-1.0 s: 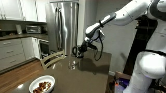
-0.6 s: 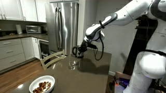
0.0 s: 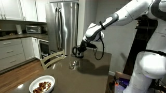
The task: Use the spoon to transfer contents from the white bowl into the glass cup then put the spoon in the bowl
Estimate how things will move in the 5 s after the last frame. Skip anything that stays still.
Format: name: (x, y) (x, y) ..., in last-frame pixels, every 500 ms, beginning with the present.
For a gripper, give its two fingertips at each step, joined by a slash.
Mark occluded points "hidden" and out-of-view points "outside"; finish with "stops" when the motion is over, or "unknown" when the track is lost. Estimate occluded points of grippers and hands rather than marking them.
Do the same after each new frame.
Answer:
metal spoon: (75, 60) (75, 59) (75, 60) (75, 60) (74, 60) (73, 61) (74, 61) (74, 61) (73, 60) (68, 58) (61, 59)
gripper: (79, 54)/(78, 54) (78, 54)/(78, 54) (78, 54)/(78, 54) (78, 54)/(78, 55) (77, 55)/(77, 55) (75, 55)/(74, 55) (77, 55)/(76, 55) (77, 55)/(76, 55) (75, 53)/(75, 53) (71, 51)/(71, 51) (65, 52)/(65, 52)

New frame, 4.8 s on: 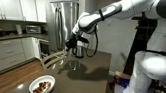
metal spoon: (64, 58) (57, 62) (51, 71) (46, 81) (47, 83) stops
gripper: (67, 51)/(67, 51) (62, 54)/(62, 54) (56, 63)/(55, 63) (51, 72)/(51, 72) (53, 74)/(52, 74) (57, 74)/(55, 74) (63, 72)/(60, 71) (66, 64)/(62, 64) (69, 56)/(64, 57) (72, 50)/(66, 51) (78, 45)/(70, 46)

